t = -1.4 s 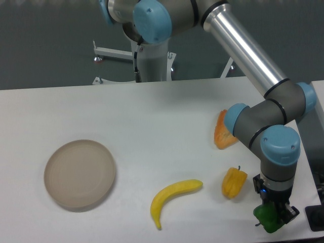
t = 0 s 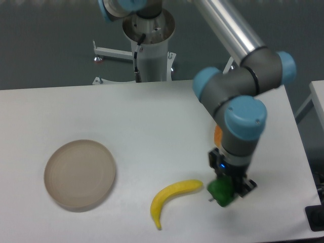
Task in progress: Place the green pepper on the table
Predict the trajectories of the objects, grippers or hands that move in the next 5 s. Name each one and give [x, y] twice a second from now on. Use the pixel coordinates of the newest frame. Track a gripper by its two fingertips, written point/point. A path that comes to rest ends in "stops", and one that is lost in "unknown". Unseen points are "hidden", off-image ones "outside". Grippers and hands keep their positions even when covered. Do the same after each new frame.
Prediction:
green pepper: [222, 191] [196, 159] [176, 145] [163, 146] [155, 146] stops
gripper: [233, 194]/[225, 185] [198, 153]/[190, 145] [181, 144]/[174, 137] [169, 145]/[161, 139] [160, 147]/[152, 141] [159, 147]/[151, 142] [159, 147]/[151, 141] [168, 151]/[146, 137] [186, 152]/[162, 139] [224, 149]/[198, 136] [250, 146]/[223, 132]

